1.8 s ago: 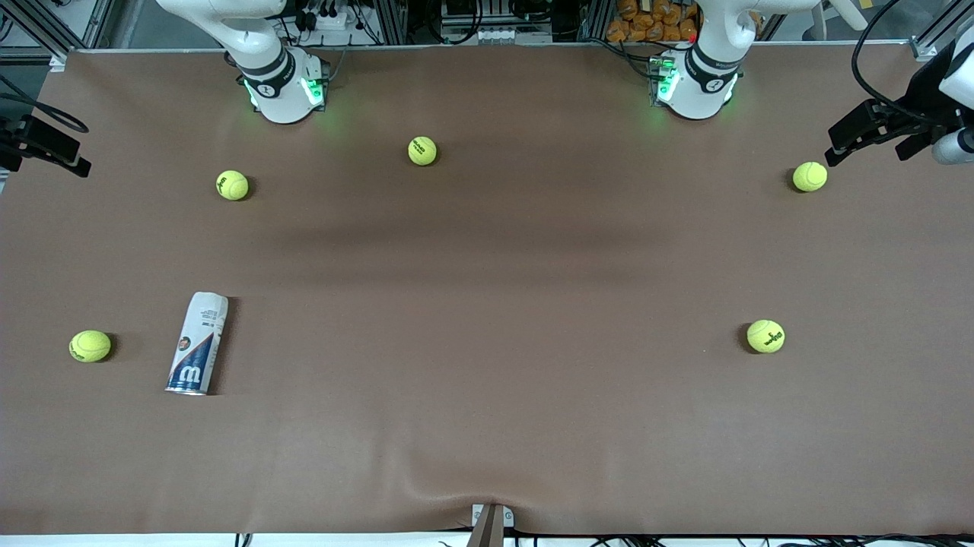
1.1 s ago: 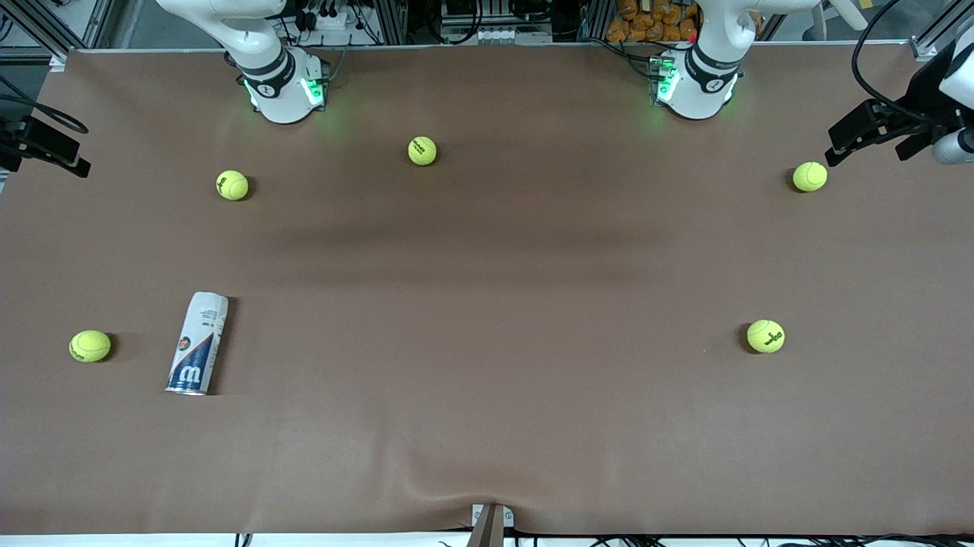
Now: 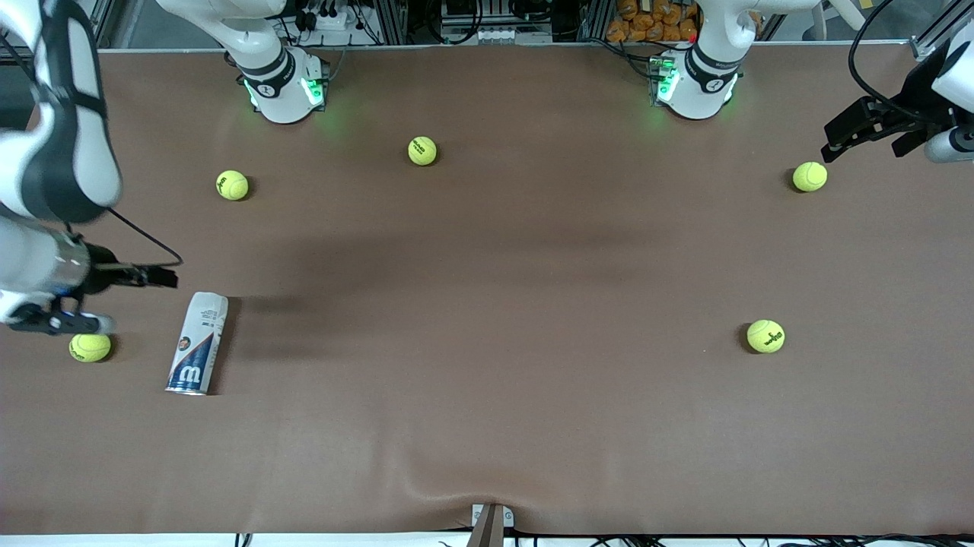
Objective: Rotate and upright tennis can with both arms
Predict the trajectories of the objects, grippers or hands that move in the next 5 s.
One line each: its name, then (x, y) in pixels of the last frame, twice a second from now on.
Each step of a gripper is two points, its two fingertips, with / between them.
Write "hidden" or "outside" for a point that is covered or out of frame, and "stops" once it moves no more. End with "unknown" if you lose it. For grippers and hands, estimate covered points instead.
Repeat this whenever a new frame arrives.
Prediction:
white and blue tennis can: (198, 343) (198, 343) (199, 344) (201, 345) (216, 361) (337, 353) (445, 316) (461, 314) (466, 314) stops
robot's left gripper: (827, 157)/(892, 151) (820, 157)/(886, 151) (820, 157)/(885, 152) (822, 160)/(887, 154) (821, 160)/(885, 154) (818, 161)/(882, 156) (818, 162)/(883, 156) (820, 163)/(884, 157) (769, 191)/(824, 189) (658, 261)/(692, 255) (573, 309)/(593, 292)
robot's right gripper: (119, 275)/(169, 278) (165, 321)/(208, 316) (178, 336)/(219, 330) (186, 343)/(225, 336) (201, 360)/(224, 350) (322, 361)/(340, 339) (446, 328)/(452, 303) (459, 334)/(461, 309) (465, 330)/(463, 306) (465, 337)/(461, 302) (471, 331)/(469, 294)

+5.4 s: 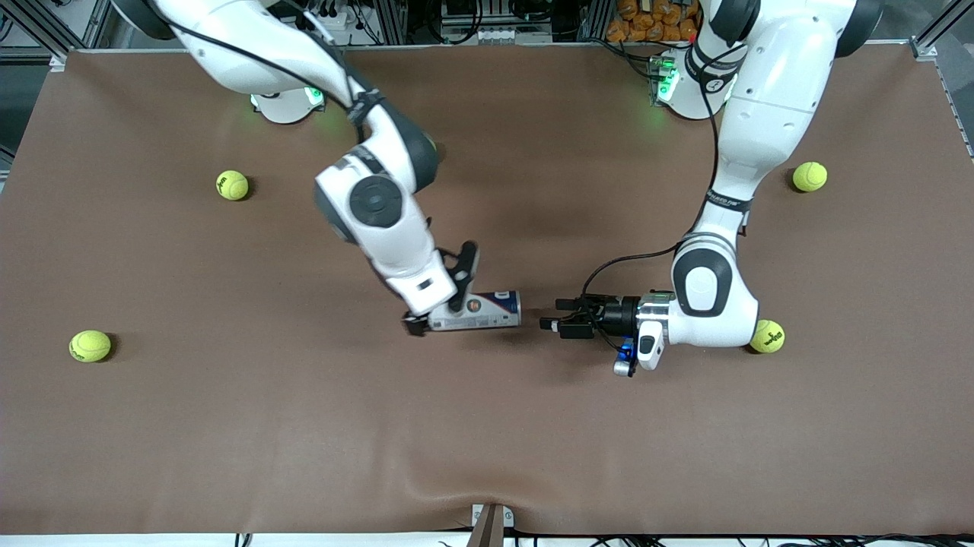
white and blue tennis can: (470, 311) (469, 297) (467, 283) (467, 293) (467, 299) (462, 303) (468, 297) (486, 269) (481, 254) (478, 263) (475, 265)
robot's left gripper: (539, 323)/(554, 305) (521, 321)/(535, 305) (520, 309)/(535, 296) (513, 303)/(526, 291) (499, 304)/(509, 294) (495, 307)/(496, 306) (499, 305)/(500, 304) (505, 269)/(508, 269) (466, 233)/(468, 234) (457, 241)/(459, 241) (448, 244)/(466, 246)
robot's right gripper: (428, 326)/(439, 284) (305, 335)/(340, 295) (147, 291)/(201, 261) (46, 234)/(107, 215) (34, 174)/(96, 168) (34, 159)/(97, 157) (21, 154)/(84, 156) (6, 155)/(72, 157) outside/(65, 157) stops

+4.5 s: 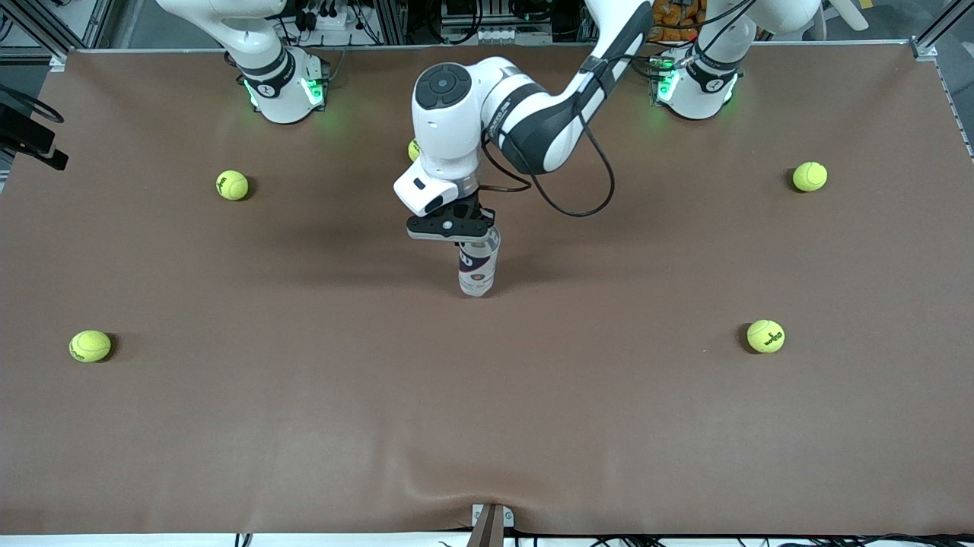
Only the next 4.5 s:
robot's left gripper: (456, 241)/(459, 241) (447, 244)/(466, 246) (428, 240)/(477, 244) (537, 236)/(600, 243) (700, 234)/(764, 225) (784, 201)/(850, 193) (814, 195)/(880, 191) (822, 195)/(889, 190) (848, 193)/(914, 185) (833, 181)/(899, 174)

